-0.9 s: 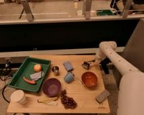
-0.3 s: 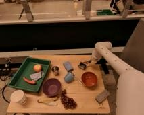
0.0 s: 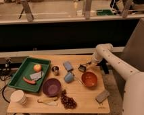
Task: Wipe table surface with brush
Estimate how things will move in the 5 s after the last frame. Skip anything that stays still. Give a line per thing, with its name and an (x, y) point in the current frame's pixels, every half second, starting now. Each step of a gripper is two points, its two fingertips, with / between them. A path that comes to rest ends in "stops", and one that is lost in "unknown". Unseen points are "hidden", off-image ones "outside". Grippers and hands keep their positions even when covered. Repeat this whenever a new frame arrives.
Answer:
small dark brush: (84, 68) (86, 70) (93, 69) (91, 66) (86, 65) (83, 68) (83, 70) (88, 68) (92, 67) (88, 66) (81, 65)
robot's right gripper: (91, 64)/(91, 63) (93, 67)/(93, 66) (101, 66)/(101, 66) (99, 63)/(99, 63) (93, 62)/(93, 61) (89, 64)/(88, 63) (89, 67)/(89, 66) (95, 67)/(94, 66) (101, 65)/(101, 64) (97, 62)/(97, 61) (88, 61)/(88, 61)

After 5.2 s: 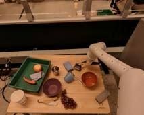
small dark brush: (79, 66) (83, 70) (88, 69) (88, 65) (82, 64) (80, 67) (85, 70) (92, 70) (92, 66) (84, 65) (82, 67)
red bowl: (89, 79) (89, 79) (89, 79) (89, 79) (89, 79) (89, 79) (91, 80) (92, 81) stops
robot's right gripper: (86, 63)/(86, 62) (90, 66)/(89, 65) (97, 66)/(97, 65) (97, 62)/(97, 61) (89, 60)/(89, 60) (87, 63)/(87, 62) (91, 67)/(91, 67) (100, 67)/(99, 66) (101, 63)/(101, 62) (91, 61)/(91, 60) (88, 64)/(88, 63)

